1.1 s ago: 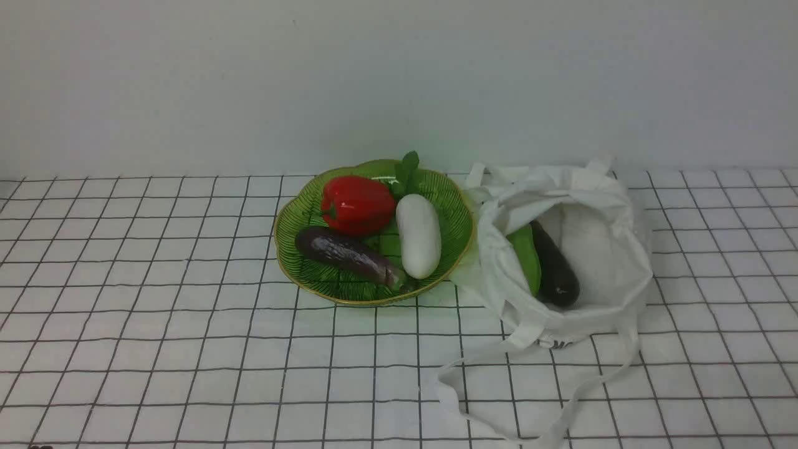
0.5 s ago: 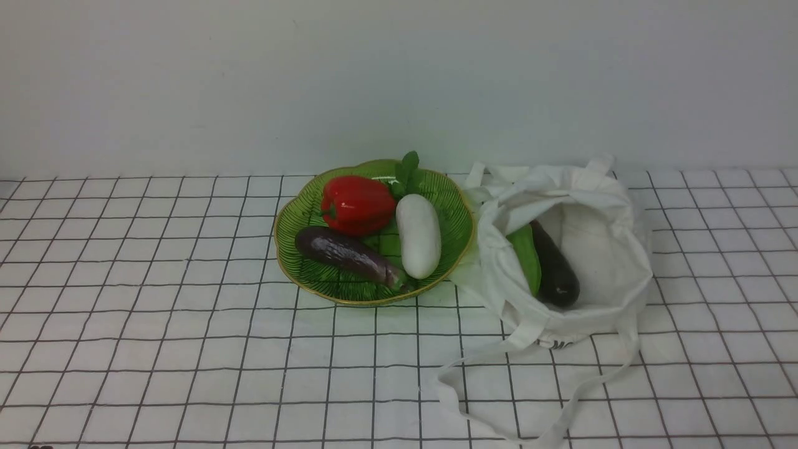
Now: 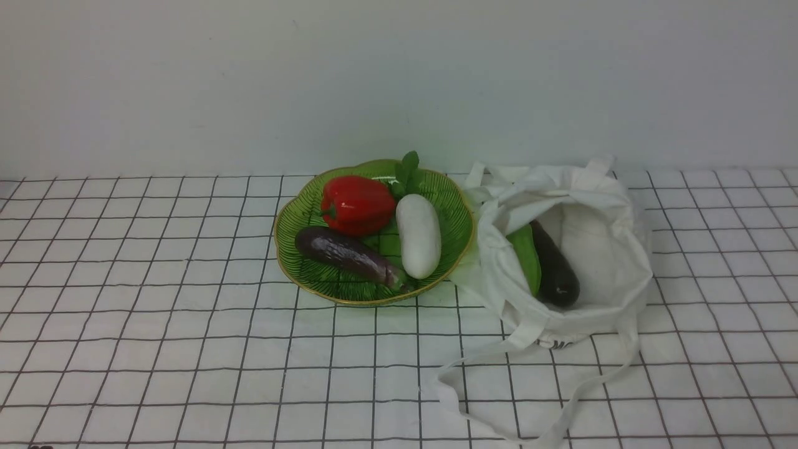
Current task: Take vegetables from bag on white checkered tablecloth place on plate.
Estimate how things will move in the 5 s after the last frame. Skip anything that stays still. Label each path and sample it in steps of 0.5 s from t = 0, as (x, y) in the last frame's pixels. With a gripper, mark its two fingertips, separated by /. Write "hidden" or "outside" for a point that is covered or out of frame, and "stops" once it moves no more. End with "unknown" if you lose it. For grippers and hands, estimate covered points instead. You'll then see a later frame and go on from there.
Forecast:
dark purple eggplant: (552, 262) (552, 262) (552, 262) (552, 262) (552, 262) (552, 264) (553, 267) (559, 268) (563, 265) (569, 248) (544, 203)
robot's right gripper: outside outside outside (664, 316)/(665, 316) (562, 246)/(572, 246) (521, 245)/(556, 246) (517, 254)/(552, 251) (535, 256)/(569, 249) (560, 287)/(593, 275) (570, 298)/(596, 288) (576, 262)/(609, 257)

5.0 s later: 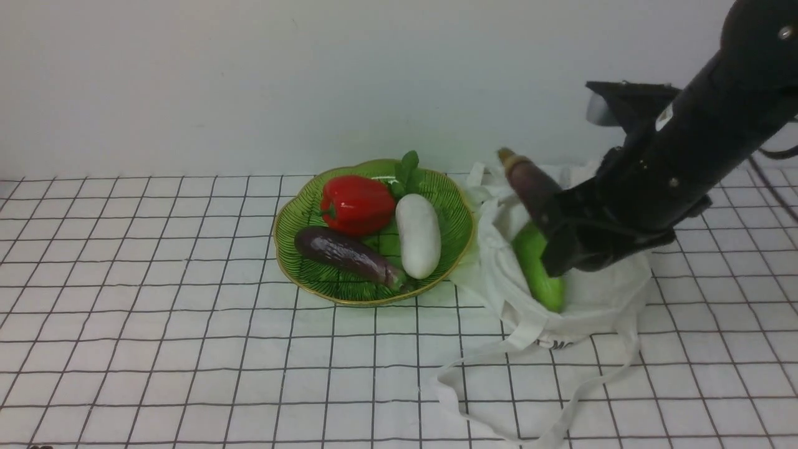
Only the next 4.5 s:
dark purple eggplant: (542, 200) (386, 203) (355, 257) (359, 274) stops
robot's right gripper: (555, 263)/(588, 258) (392, 216)/(421, 207) (391, 199)/(437, 187) (586, 33)/(588, 32) (759, 270)/(759, 270) (753, 373)/(753, 373) outside outside stops

